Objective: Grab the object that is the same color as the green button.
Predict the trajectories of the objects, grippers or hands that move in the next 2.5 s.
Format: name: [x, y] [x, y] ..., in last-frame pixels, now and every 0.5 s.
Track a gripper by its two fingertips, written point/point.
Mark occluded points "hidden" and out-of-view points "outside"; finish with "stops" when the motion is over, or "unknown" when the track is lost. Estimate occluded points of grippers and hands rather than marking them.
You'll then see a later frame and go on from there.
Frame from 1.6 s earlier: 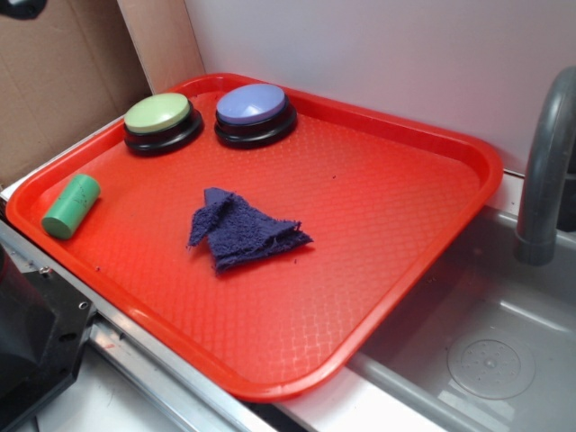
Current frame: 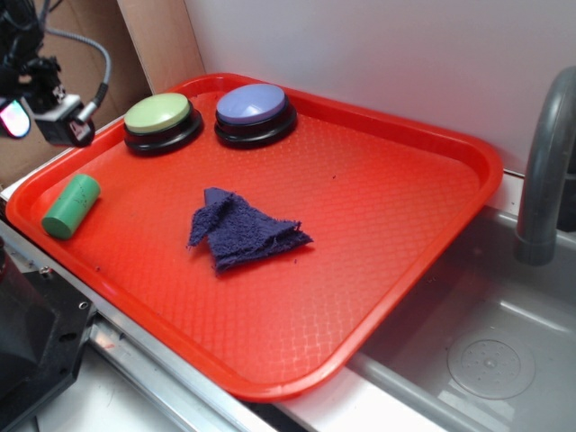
green cylinder: [71, 206] [71, 206] [71, 205] [72, 202] [86, 170] [131, 125]
robot's right gripper: [29, 134]/[80, 141] [43, 183]/[96, 188] [55, 203]/[101, 206] [68, 203]/[105, 206] [82, 168]/[118, 173] [148, 119]/[179, 129]

